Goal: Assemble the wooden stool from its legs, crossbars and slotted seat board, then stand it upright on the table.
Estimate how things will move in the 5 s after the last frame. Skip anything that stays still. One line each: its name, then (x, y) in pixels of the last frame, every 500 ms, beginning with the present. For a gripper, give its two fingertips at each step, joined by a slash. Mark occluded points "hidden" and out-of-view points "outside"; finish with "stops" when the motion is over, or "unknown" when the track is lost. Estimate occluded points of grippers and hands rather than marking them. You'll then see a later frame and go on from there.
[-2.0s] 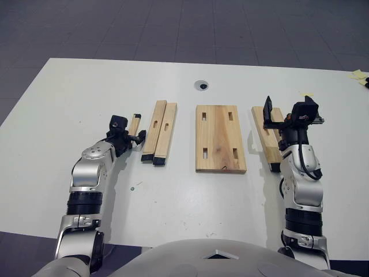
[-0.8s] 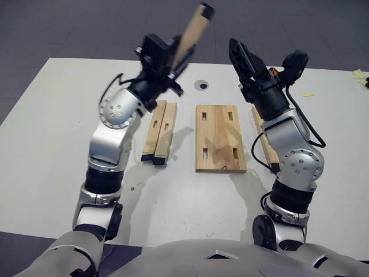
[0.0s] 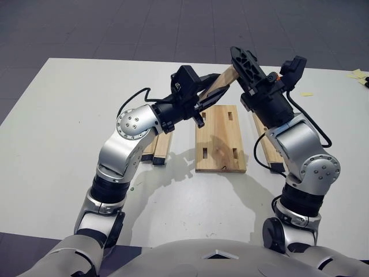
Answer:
short wooden crossbar: (222, 80) (225, 83) (245, 96) (265, 109) (281, 120) (281, 120) (281, 121) (279, 124) (278, 120) stops
left gripper: (220, 74)/(229, 85) (220, 79)/(229, 91) (192, 75)/(208, 82) (163, 70)/(188, 73) (141, 67)/(172, 67) (143, 68)/(174, 69) (143, 70)/(175, 72) (143, 70)/(174, 72) (144, 71)/(175, 74) (145, 74)/(175, 76) (146, 77)/(176, 79)
right gripper: (232, 47)/(247, 51) (231, 62)/(242, 65) (251, 77)/(263, 78) (272, 92)/(284, 90) (289, 103)/(301, 100) (288, 104)/(300, 100) (286, 105)/(297, 102) (285, 107)/(295, 105) (286, 77)/(302, 77) (284, 54)/(313, 55) (276, 67)/(309, 68)

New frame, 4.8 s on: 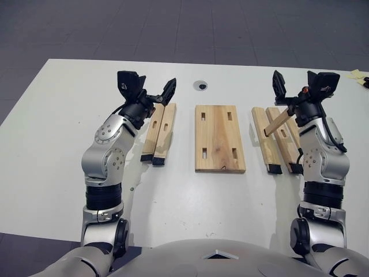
short wooden crossbar: (280, 120) (278, 119) (276, 119) (275, 118) (276, 118) (277, 118) (275, 116) (273, 115) (269, 110) (255, 91) (241, 72)
slotted wooden leg: (266, 139) (266, 138) (266, 137) (266, 137) (266, 136) (267, 136) (264, 135) (262, 133) (256, 128) (237, 108) (218, 89)
left gripper: (145, 76)/(175, 78) (147, 78)/(177, 80) (149, 79)/(179, 82) (151, 80)/(180, 84) (151, 81)/(180, 84) (152, 81)/(180, 85) (150, 83)/(179, 86) (148, 84)/(177, 87) (150, 82)/(178, 85) (168, 68)/(189, 69) (185, 54)/(200, 52)
right gripper: (276, 70)/(309, 71) (278, 62)/(310, 64) (280, 54)/(311, 57) (283, 45)/(313, 50) (290, 35)/(321, 40) (296, 25)/(329, 31) (283, 66)/(308, 69) (270, 106)/(288, 107) (256, 136)/(269, 135) (239, 123)/(252, 118) (222, 109)/(236, 101)

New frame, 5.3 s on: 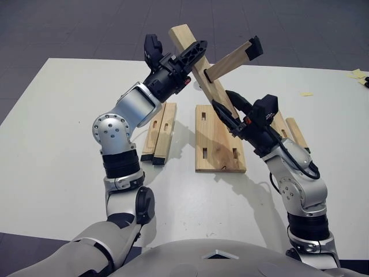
short wooden crossbar: (232, 61) (232, 69) (189, 65) (192, 92) (181, 104) (184, 113) (186, 118) (195, 137) (200, 134) (194, 133) (194, 133)
slotted wooden leg: (206, 77) (205, 81) (157, 66) (163, 82) (154, 95) (157, 103) (159, 104) (167, 116) (173, 113) (170, 110) (169, 109)
slotted wooden seat board: (219, 138) (219, 138) (219, 138) (206, 140) (206, 140) (205, 140) (204, 140) (206, 140) stops
left gripper: (195, 46)/(207, 42) (191, 54)/(201, 50) (142, 43)/(152, 36) (153, 59)/(163, 55) (144, 74)/(154, 71) (146, 82)/(157, 81) (149, 84)/(161, 85) (159, 103)/(173, 105) (167, 99)/(179, 101) (165, 70)/(186, 75) (125, 63)/(155, 66)
right gripper: (212, 101)/(226, 91) (212, 107)/(225, 95) (251, 141)/(278, 126) (203, 156)/(221, 132) (213, 154)/(234, 132) (217, 150)/(239, 129) (217, 148)/(239, 127) (218, 146)/(240, 125) (218, 145)/(241, 122) (217, 144)/(240, 123) (251, 128)/(276, 119)

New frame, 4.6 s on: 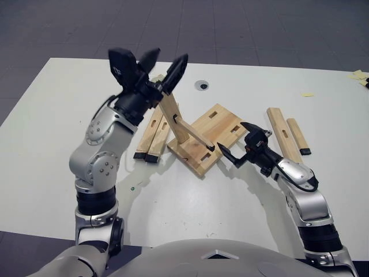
slotted wooden leg: (150, 129) (150, 129) (150, 129) (148, 129) (144, 128) (148, 120) (169, 80) (190, 40) (209, 9) (222, 18) (236, 21)
left gripper: (159, 49)/(187, 55) (117, 66)/(147, 69) (103, 94)/(133, 96) (125, 128)/(152, 133) (123, 129)/(149, 136) (133, 129)/(154, 136) (148, 89)/(167, 103) (162, 48)/(180, 69) (176, 18)/(192, 45) (187, 28)/(200, 55) (178, 16)/(202, 37)
right gripper: (217, 143)/(240, 122) (259, 125)/(285, 118) (283, 112)/(310, 113) (279, 108)/(307, 109) (276, 109)/(304, 109) (273, 104)/(301, 103) (267, 67)/(293, 66) (262, 30)/(286, 30) (260, 0)/(280, 0) (269, 0)/(284, 0) (281, 0)/(293, 0)

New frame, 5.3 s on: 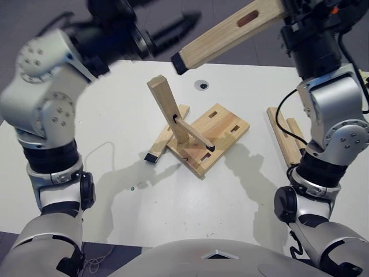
short wooden crossbar: (194, 133) (194, 133) (257, 166) (257, 166) (257, 166) (258, 162) (248, 137) (234, 110) stops
slotted wooden leg: (169, 109) (169, 109) (221, 159) (221, 159) (221, 159) (221, 155) (216, 136) (208, 116) (208, 116) (208, 116) (211, 117)
slotted wooden leg: (245, 21) (299, 27) (300, 39) (300, 45) (298, 51) (296, 57) (298, 68) (284, 76) (270, 88) (270, 91) (264, 99)
slotted wooden seat board: (208, 140) (208, 140) (232, 156) (232, 156) (232, 156) (233, 155) (224, 138) (208, 119) stops
left gripper: (164, 0)/(200, 14) (137, 84)/(163, 101) (186, 81)/(207, 115) (213, 87)/(229, 132) (216, 124)/(229, 162) (218, 138)/(228, 163) (211, 121)/(223, 140) (199, 114)/(210, 129) (193, 100)/(213, 127) (204, 99)/(223, 123) (206, 104)/(217, 119)
right gripper: (288, 0)/(300, 0) (336, 0)/(347, 0) (334, 0)/(346, 0) (333, 5)/(344, 9) (326, 13)/(338, 17) (319, 22)/(330, 26) (313, 35)/(324, 39) (280, 52)/(293, 49) (262, 67)/(275, 63) (265, 69)/(277, 65) (257, 78)/(268, 74)

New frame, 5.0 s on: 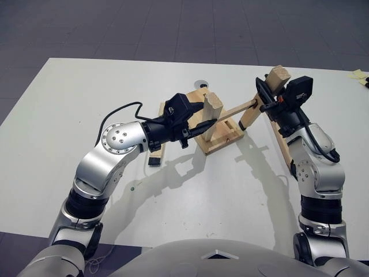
short wooden crossbar: (237, 110) (236, 110) (235, 110) (234, 109) (232, 108) (230, 108) (228, 108) (225, 107) (227, 109) (224, 108) (223, 110)
slotted wooden leg: (211, 117) (211, 117) (211, 117) (210, 116) (206, 116) (203, 115) (202, 115) (200, 114) stops
slotted wooden leg: (264, 99) (261, 97) (262, 95) (261, 93) (259, 91) (257, 92) (254, 91) (250, 90) (253, 93) (248, 93) (247, 96)
slotted wooden seat board: (208, 120) (208, 120) (208, 120) (207, 120) (205, 119) (204, 119) (203, 119) (203, 119) (202, 119) stops
left gripper: (206, 104)/(217, 119) (206, 104)/(217, 119) (206, 104)/(216, 119) (205, 104)/(215, 119) (201, 103)/(212, 118) (198, 103)/(209, 118) (197, 102)/(208, 117) (195, 102)/(206, 116) stops
right gripper: (257, 78)/(268, 74) (254, 76)/(265, 73) (255, 74)/(266, 72) (256, 72)/(266, 69) (253, 71)/(263, 67) (253, 71)/(263, 68) (248, 72)/(258, 69) (244, 72)/(254, 69) (248, 76)/(259, 74) (244, 77)/(255, 75) (243, 80)/(254, 78)

